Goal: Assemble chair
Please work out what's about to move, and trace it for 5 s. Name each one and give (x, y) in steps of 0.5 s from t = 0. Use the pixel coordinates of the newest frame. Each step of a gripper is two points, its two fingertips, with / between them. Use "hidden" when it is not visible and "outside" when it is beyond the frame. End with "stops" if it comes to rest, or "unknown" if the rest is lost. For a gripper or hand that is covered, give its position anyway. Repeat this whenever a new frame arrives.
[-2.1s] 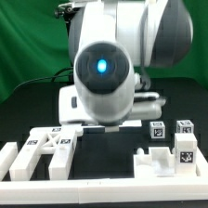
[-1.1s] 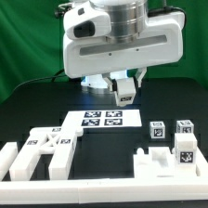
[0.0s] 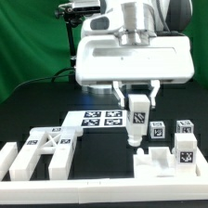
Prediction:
white chair leg: (138, 118) (148, 124) (145, 127) (141, 136) (144, 146) (147, 151) (146, 152) (142, 151) (143, 151) (144, 151) (146, 151)
gripper: (126, 104)/(143, 104) (138, 114)/(156, 113) (131, 118)/(149, 117) (130, 125)/(147, 123) (138, 139)/(155, 138) (138, 146)/(155, 144) (131, 146)/(162, 144) (127, 146)/(166, 144) (124, 141)/(164, 137) (128, 150)/(168, 144) (139, 150)/(159, 148)

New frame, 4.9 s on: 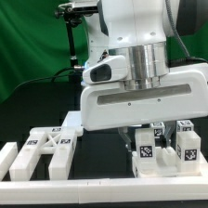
white chair leg: (146, 151) (146, 152) (146, 152) (147, 152) (147, 151) (148, 151) (148, 151) (147, 152) (148, 154) (151, 152) (151, 153)
white chair leg: (188, 153) (190, 155) (191, 156) (191, 155) (191, 155) (191, 155) (191, 155) stops
gripper: (133, 151)/(164, 147) (140, 149)/(156, 150) (141, 149)/(150, 153) (135, 148)/(168, 148) (131, 150)/(171, 146) (132, 152)/(166, 147) (139, 150)/(156, 149) (139, 150)/(147, 154) (136, 148)/(151, 155) (128, 149)/(164, 150) (139, 147)/(174, 147)

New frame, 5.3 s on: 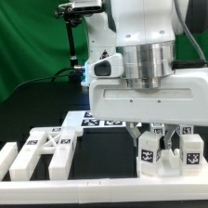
gripper: (144, 147)/(163, 148) (149, 145)/(159, 150) (152, 145)/(160, 152) (130, 147)/(167, 149) (127, 149)/(167, 148) (139, 147)/(156, 149) (144, 145)/(148, 151) (139, 145)/(153, 151) (129, 145)/(167, 148) (132, 148)/(167, 147) (143, 146)/(158, 148)

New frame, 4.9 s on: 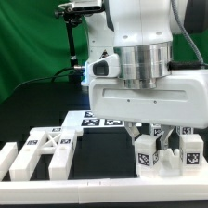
gripper: (142, 147)/(158, 148) (147, 144)/(155, 150) (155, 144)/(156, 151) (142, 144)/(168, 153) (130, 149)/(167, 151) (134, 150)/(158, 151) (139, 148)/(152, 152) (149, 147)/(151, 155) (149, 148)/(148, 156) (149, 127)/(153, 141) (149, 129)/(153, 143)

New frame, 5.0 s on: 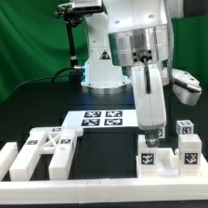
white chair leg: (148, 156) (148, 156) (148, 156) (148, 156) (146, 156) (144, 157) (144, 157) (147, 157) (150, 157) (130, 143) (117, 128)
white chair leg: (190, 156) (190, 156) (190, 156) (190, 156) (188, 156) (186, 156) (186, 156) (189, 155) (191, 155) (170, 142) (158, 126)
white chair seat: (167, 168) (167, 168) (167, 168) (167, 168) (166, 168) (163, 168) (163, 168) (166, 168) (168, 168) (148, 153) (135, 132)
gripper: (149, 129)/(153, 143) (146, 121)/(171, 129) (142, 125)/(175, 130) (130, 131)/(169, 128) (117, 138)/(155, 136) (118, 163)/(155, 162) (124, 171)/(155, 171) (137, 171)/(140, 171) (138, 171)/(139, 171) (119, 158)/(121, 158) (103, 126)/(105, 126)

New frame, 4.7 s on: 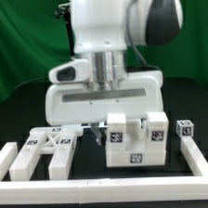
white chair leg: (116, 134) (118, 127) (118, 134) (110, 144) (105, 149) (101, 154) (104, 155) (107, 157) (109, 158) stops
white chair leg: (157, 133) (158, 124) (158, 131) (148, 141) (141, 148) (136, 153) (139, 156) (142, 158) (144, 160) stops
white chair seat: (135, 143) (135, 128) (134, 126) (127, 123) (122, 128) (120, 132) (123, 134) (127, 135) (129, 135) (128, 135) (126, 135)
gripper: (106, 145)/(108, 145) (106, 131)/(108, 131) (106, 124)/(108, 124) (100, 129)/(102, 129) (94, 129)/(96, 129) (94, 138)/(96, 138) (94, 139)/(96, 139) (81, 140)/(108, 139) (78, 140)/(109, 139) (76, 140)/(107, 140) (59, 141)/(95, 138)

